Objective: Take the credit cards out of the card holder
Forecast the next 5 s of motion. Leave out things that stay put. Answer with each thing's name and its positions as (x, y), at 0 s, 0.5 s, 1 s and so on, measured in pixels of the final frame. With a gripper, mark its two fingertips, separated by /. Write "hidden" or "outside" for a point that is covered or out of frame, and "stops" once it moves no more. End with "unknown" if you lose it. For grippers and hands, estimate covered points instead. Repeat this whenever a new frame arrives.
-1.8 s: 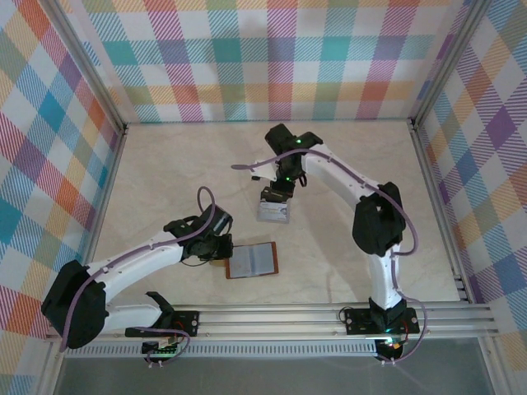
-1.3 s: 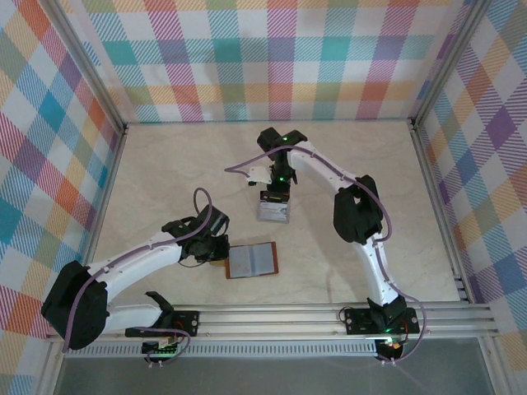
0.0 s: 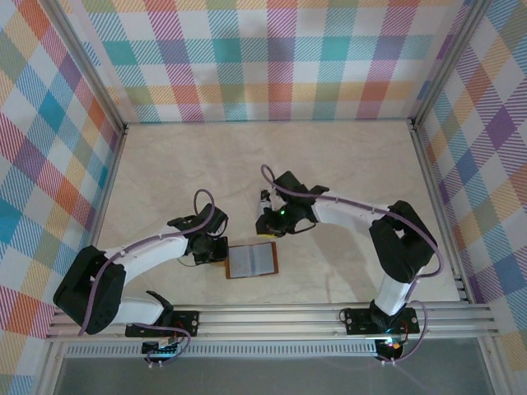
robot's left gripper: (223, 254)/(224, 254) (222, 257)/(223, 257) (221, 257)/(222, 257) (221, 257)/(222, 257) (221, 257)/(222, 257) (221, 257)/(222, 257) (222, 257)/(223, 257) (231, 256)/(232, 256) (237, 259)/(237, 259) stops
robot's right gripper: (257, 230)/(261, 231) (235, 252)/(241, 253) (232, 255)/(241, 256) (237, 255)/(254, 254) (249, 256)/(268, 252) (259, 258)/(279, 253) (258, 255)/(278, 251) (252, 253)/(259, 253) (242, 255)/(247, 255) (244, 254)/(250, 255) (246, 254)/(252, 254)

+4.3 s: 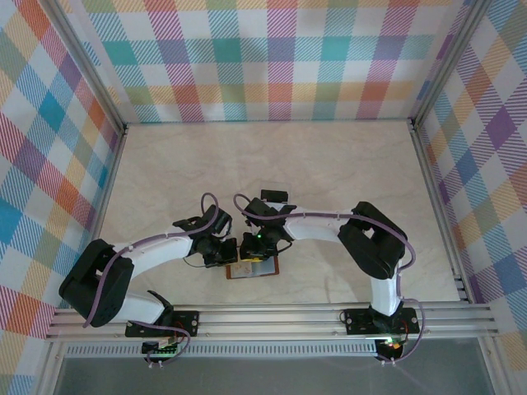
pale pink credit card: (241, 262) (242, 262) (245, 261) (245, 261) (245, 260) (251, 257) (265, 240) (274, 200) (274, 194) (275, 188) (276, 186)
robot's left gripper: (237, 259)/(237, 258) (235, 259)/(235, 259) (234, 257)/(235, 257) (238, 259)/(238, 259) (238, 259)/(238, 259) (238, 259)/(238, 259) (233, 252)/(235, 252) (228, 247)/(229, 246) (222, 249)/(224, 249) stops
robot's right gripper: (244, 255)/(249, 255) (245, 255)/(251, 255) (248, 253)/(254, 253) (248, 254)/(254, 255) (252, 255)/(252, 255) (257, 248)/(257, 248) (267, 232)/(268, 232) (275, 193)/(276, 192) (279, 187)/(279, 186) (280, 181)/(280, 181) (280, 177)/(280, 177)

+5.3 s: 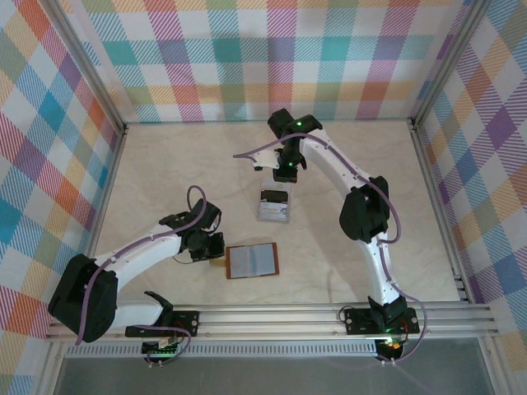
robot's right gripper: (281, 176)/(281, 176) (281, 179)/(281, 178) (279, 179)/(279, 172) (274, 172)/(279, 159) (276, 190)/(281, 175) (278, 185)/(283, 171) (278, 175)/(283, 160) (278, 174)/(284, 159) (277, 177)/(283, 163) (270, 165)/(278, 157) (247, 216)/(251, 215)

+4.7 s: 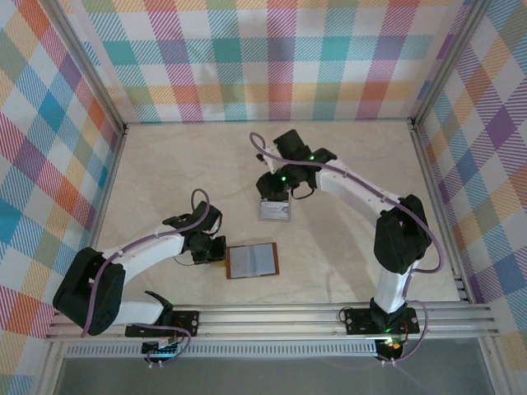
robot's left gripper: (223, 255)/(224, 255) (222, 259)/(223, 259) (222, 259)/(223, 259) (222, 259)/(223, 259) (223, 260)/(224, 260) (223, 260)/(224, 260) (226, 256)/(227, 256) (237, 260)/(237, 260) stops
robot's right gripper: (261, 186)/(267, 183) (242, 230)/(247, 230) (233, 262)/(235, 262) (238, 259)/(249, 258) (251, 256)/(270, 252) (266, 259)/(285, 253) (260, 253)/(275, 249) (246, 252)/(251, 252) (243, 255)/(250, 255) (245, 253)/(255, 253) (248, 254)/(257, 254)

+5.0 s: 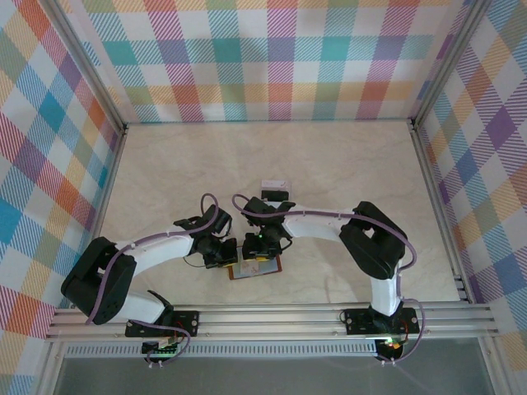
pale pink credit card: (249, 260) (249, 260) (246, 261) (245, 261) (245, 260) (245, 258) (248, 256) (256, 253) (266, 230) (274, 195) (275, 186)
robot's left gripper: (237, 260)/(237, 260) (237, 260)/(237, 260) (237, 260)/(237, 260) (237, 260)/(237, 260) (237, 260)/(237, 260) (237, 260)/(237, 260) (238, 258)/(238, 258) (236, 258)/(237, 258) (228, 256)/(230, 256) (222, 246)/(230, 247) (217, 246)/(225, 246)
robot's right gripper: (248, 254)/(257, 254) (252, 256)/(261, 256) (247, 258)/(255, 258) (245, 255)/(253, 255) (244, 252)/(251, 253) (246, 251)/(247, 251) (249, 250)/(250, 250) (260, 245)/(261, 245) (268, 222)/(269, 222) (276, 189)/(276, 188) (278, 180)/(278, 180)

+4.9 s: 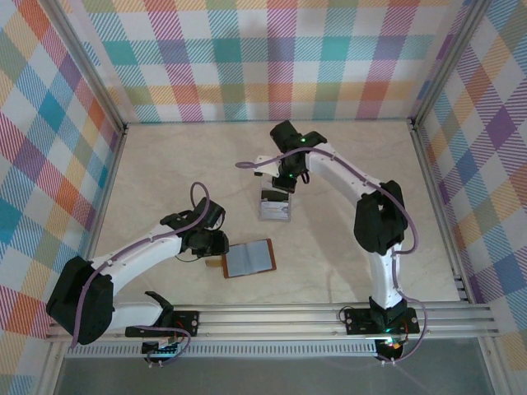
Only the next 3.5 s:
robot's left gripper: (217, 246)/(225, 246) (216, 246)/(223, 246) (215, 246)/(223, 245) (200, 236)/(227, 235) (167, 203)/(197, 201) (153, 202)/(181, 196) (168, 193)/(195, 192) (168, 192)/(195, 191)
robot's right gripper: (278, 182)/(278, 181) (277, 181)/(277, 180) (279, 175)/(280, 168) (290, 179)/(302, 153) (334, 194)/(360, 182) (349, 192)/(377, 190) (351, 187)/(378, 186) (350, 186)/(377, 186)

